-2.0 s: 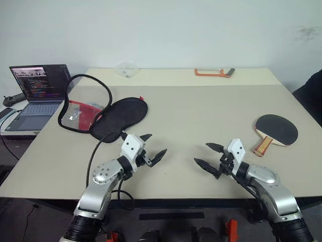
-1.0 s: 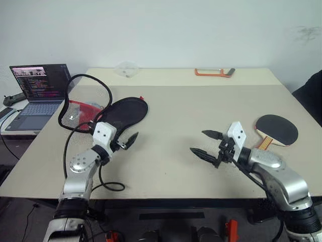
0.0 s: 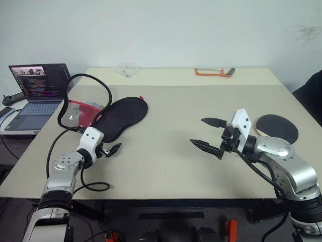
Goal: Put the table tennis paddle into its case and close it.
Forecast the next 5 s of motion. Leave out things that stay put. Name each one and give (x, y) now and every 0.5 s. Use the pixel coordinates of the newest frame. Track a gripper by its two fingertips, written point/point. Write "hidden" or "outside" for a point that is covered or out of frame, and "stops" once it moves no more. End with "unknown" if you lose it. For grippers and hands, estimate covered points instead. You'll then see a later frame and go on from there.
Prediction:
black and red paddle case: (102, 111) (102, 111) (98, 112) (132, 111) (170, 110) (172, 111) (169, 111) (168, 111) (166, 111) (167, 113) (172, 117)
blue and white plush zipper charm: (94, 109) (94, 109) (90, 110) (119, 104) (150, 99) (148, 101) (144, 102) (142, 102) stops
left gripper: (106, 133)/(122, 143) (103, 130)/(116, 140) (106, 138)/(108, 140) (142, 134)/(144, 136) (186, 131)/(188, 133) (178, 125)/(182, 129) (144, 116)/(153, 124) (139, 115)/(148, 123) (142, 112)/(150, 122) (146, 114)/(154, 124) (149, 116)/(157, 126)
right gripper: (201, 119)/(190, 140) (201, 119)/(190, 139) (205, 116)/(193, 136) (213, 117)/(200, 135) (220, 118)/(208, 137) (222, 117)/(208, 133) (217, 117)/(202, 127) (198, 124)/(186, 132) (187, 126)/(178, 131) (189, 131)/(187, 134) (204, 129)/(200, 132)

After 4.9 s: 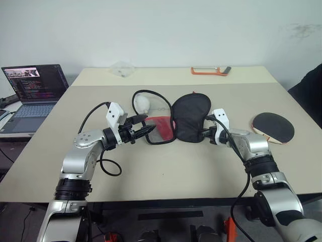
table tennis paddle: (271, 131) (271, 131) (271, 131) (271, 130) (272, 130) (262, 128) (232, 123) (228, 123) (231, 123) (229, 108) (206, 100)
left gripper: (148, 116)/(156, 126) (151, 116)/(159, 127) (169, 115)/(175, 128) (173, 117)/(179, 130) (177, 118)/(182, 131) (178, 119)/(183, 132) (176, 119)/(181, 133) (176, 120)/(180, 133) (176, 120)/(181, 133) (175, 120)/(179, 133) (156, 118)/(162, 130)
right gripper: (203, 131)/(201, 133) (211, 123)/(198, 127) (261, 116)/(246, 117) (261, 124)/(249, 125) (262, 132)/(253, 133) (257, 135)/(251, 137) (240, 135)/(234, 138) (238, 135)/(232, 138) (240, 134)/(233, 137) (237, 122)/(231, 124) (212, 116)/(207, 118)

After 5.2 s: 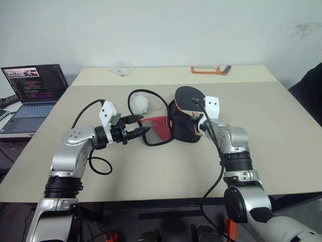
black and red paddle case: (168, 118) (166, 118) (164, 118) (165, 118) (169, 117) (174, 115) (180, 114) (189, 114) (192, 116) (189, 117) (188, 117)
table tennis paddle: (192, 104) (187, 111) (184, 112) (185, 113) (188, 113) (191, 113) (194, 113) (195, 113) (193, 113) (190, 113) (189, 113)
blue and white plush zipper charm: (139, 104) (137, 104) (136, 105) (136, 105) (139, 104) (142, 104) (146, 103) (147, 103) (145, 103) (143, 104) (142, 104)
left gripper: (144, 116)/(151, 128) (144, 117)/(151, 129) (146, 118)/(152, 130) (145, 118)/(152, 128) (145, 114)/(152, 122) (150, 110)/(155, 116) (156, 106)/(158, 109) (171, 104)/(172, 105) (173, 105)/(174, 107) (156, 112)/(157, 113) (151, 118)/(152, 119)
right gripper: (199, 120)/(194, 122) (192, 124)/(187, 126) (190, 124)/(182, 126) (198, 119)/(185, 124) (212, 114)/(197, 125) (214, 114)/(201, 127) (217, 115)/(205, 130) (223, 115)/(211, 129) (231, 112)/(216, 122) (220, 116)/(204, 120) (206, 119)/(193, 122)

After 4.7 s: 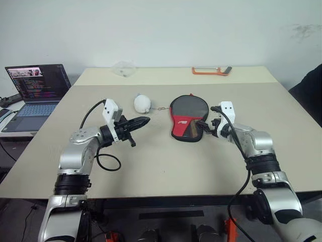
black and red paddle case: (189, 117) (188, 117) (185, 117) (182, 117) (180, 117) (177, 126) (173, 141) (174, 152) (177, 156) stops
table tennis paddle: (190, 113) (189, 113) (186, 113) (183, 113) (181, 114) (178, 122) (175, 136) (175, 146) (178, 150) stops
blue and white plush zipper charm: (142, 104) (141, 104) (139, 104) (134, 105) (134, 106) (135, 108) (138, 110) (140, 112) (142, 115) stops
left gripper: (149, 118)/(150, 119) (152, 117)/(153, 119) (153, 116)/(154, 118) (154, 115)/(155, 116) (154, 123)/(155, 125) (155, 133)/(156, 135) (156, 144)/(156, 146) (157, 152)/(157, 154) (158, 152)/(158, 154) (158, 151)/(158, 153) (154, 139)/(155, 141)
right gripper: (211, 119)/(196, 122) (203, 118)/(191, 123) (201, 118)/(189, 123) (198, 118)/(187, 123) (190, 122)/(186, 126) (184, 133)/(183, 136) (180, 148)/(179, 152) (181, 159)/(180, 163) (185, 164)/(184, 168) (185, 167)/(184, 170) (182, 153)/(176, 159)

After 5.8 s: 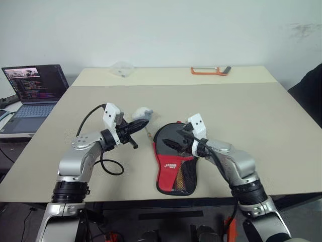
blue and white plush zipper charm: (143, 116) (144, 116) (145, 117) (147, 119) (145, 119) hidden hidden hidden (230, 126) (222, 123) (210, 118)
left gripper: (148, 120)/(149, 122) (140, 114)/(149, 118) (137, 110)/(150, 114) (142, 116)/(152, 120) (143, 117)/(148, 119) (170, 112)/(173, 115) (197, 107)/(199, 110) (212, 112)/(213, 116) (225, 121)/(226, 125) (210, 111)/(216, 114) (176, 86)/(191, 88)
right gripper: (177, 131)/(162, 140) (178, 138)/(164, 145) (178, 138)/(165, 145) (178, 138)/(165, 145) (178, 137)/(166, 144) (175, 140)/(164, 148) (173, 144)/(162, 152) (174, 145)/(162, 153) stops

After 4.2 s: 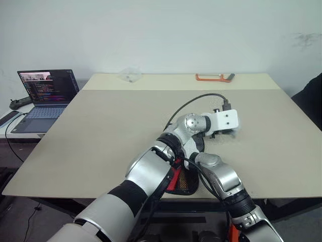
table tennis paddle: (181, 153) (180, 153) (179, 153) (179, 153) (179, 152) (179, 152) (178, 152) (177, 151) (175, 151) (175, 151) (179, 150)
blue and white plush zipper charm: (230, 126) (218, 121) (205, 117) (197, 113) (198, 111) (198, 110) (196, 110) (195, 109) (194, 109) (196, 104) (211, 107)
left gripper: (230, 126)/(231, 130) (196, 101)/(206, 104) (162, 75)/(180, 78) (121, 59)/(146, 61) (147, 90)/(163, 98) (170, 123)/(182, 134) (176, 129)/(187, 142) (172, 129)/(184, 141) (171, 129)/(183, 141) (177, 128)/(188, 140) (178, 128)/(190, 140)
right gripper: (175, 148)/(164, 156) (174, 147)/(162, 155) (173, 146)/(160, 155) (176, 144)/(162, 155) (188, 137)/(176, 149) (208, 113)/(193, 121) (205, 101)/(191, 105) (200, 100)/(189, 103) (197, 100)/(189, 104) (198, 97)/(192, 100) (213, 103)/(208, 106)

